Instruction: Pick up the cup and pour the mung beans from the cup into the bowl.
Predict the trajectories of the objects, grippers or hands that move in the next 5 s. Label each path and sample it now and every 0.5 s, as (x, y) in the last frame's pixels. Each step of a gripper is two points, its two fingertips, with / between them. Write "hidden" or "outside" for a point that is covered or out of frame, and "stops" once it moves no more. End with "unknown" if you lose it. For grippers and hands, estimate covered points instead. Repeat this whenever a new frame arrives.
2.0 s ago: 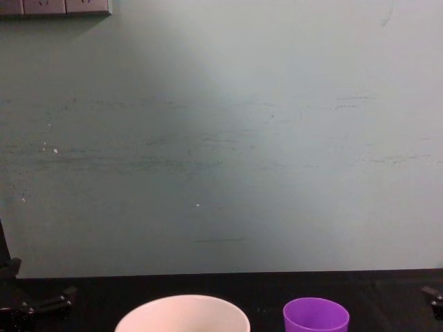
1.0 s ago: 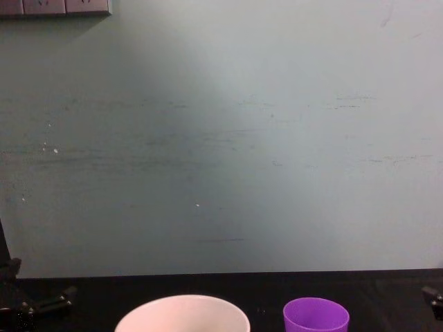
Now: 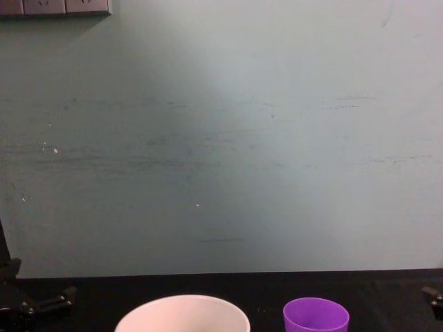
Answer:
purple plastic cup: (316, 326) (316, 326) (316, 326) (316, 326) (316, 326) (316, 326) (316, 326) (315, 326) (314, 326) (318, 302) (320, 273)
robot's right gripper: (425, 293)/outside (425, 293)/outside (425, 294)/outside outside/(432, 306) outside/(385, 324) outside/(352, 319) outside/(334, 319) outside/(325, 317) outside/(318, 318) (284, 301)/(320, 282) (286, 262)/(322, 247)

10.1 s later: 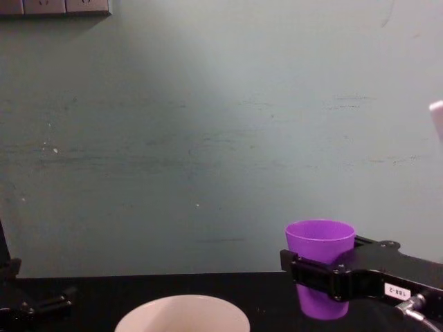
purple plastic cup: (321, 267) (304, 257) (274, 248) (250, 250) (236, 258) (226, 264) (221, 269) (219, 271) (217, 275) stops
mung beans: hidden hidden hidden hidden hidden hidden hidden (203, 299) (196, 304) stops
robot's right gripper: (286, 256)/(322, 240) (269, 259)/(304, 228) (242, 263)/(265, 219) (222, 270)/(239, 221) (216, 284)/(222, 231) (212, 293)/(212, 239) (206, 300)/(200, 245) (206, 301)/(196, 248) (206, 305)/(193, 251) stops

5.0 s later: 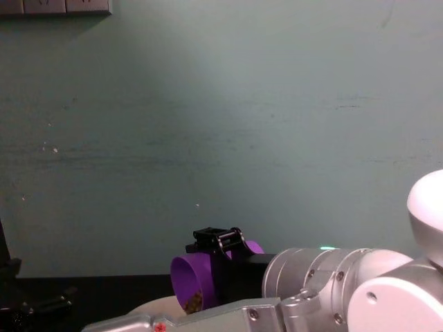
purple plastic cup: (214, 275) (215, 277) (214, 277) (214, 278) (213, 277) (214, 278) (213, 276) (212, 274) (211, 272) (205, 268) (223, 247)
robot's right gripper: (204, 306)/(191, 252) (205, 307)/(191, 254) (205, 307)/(190, 254) (205, 308)/(190, 255) (204, 307)/(188, 254) (206, 307)/(189, 255) (206, 309)/(187, 257) (207, 306)/(183, 258) (210, 300)/(178, 259) (209, 292)/(169, 259) (217, 265)/(195, 217)

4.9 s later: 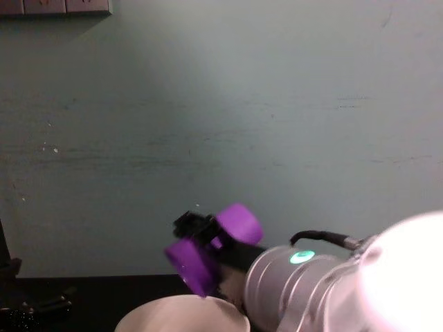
purple plastic cup: (213, 250) (264, 234) (296, 248) (303, 254) (306, 258) (312, 278) (309, 306) (308, 314) (308, 319) stops
robot's right gripper: (210, 277)/(181, 234) (245, 256)/(253, 205) (266, 258)/(295, 224) (271, 255)/(305, 229) (273, 252)/(307, 225) (283, 276)/(318, 255) (278, 302)/(312, 287) (277, 311)/(311, 298) (277, 313)/(314, 298) (270, 303)/(317, 285) (280, 248)/(329, 232)

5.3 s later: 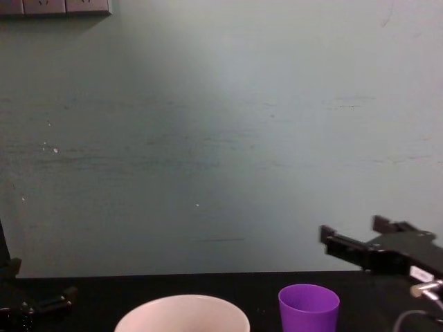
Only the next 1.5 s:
robot's right gripper: (328, 232)/(379, 221) (365, 277)/(418, 266) (366, 290)/(418, 279) (366, 289)/(418, 277)

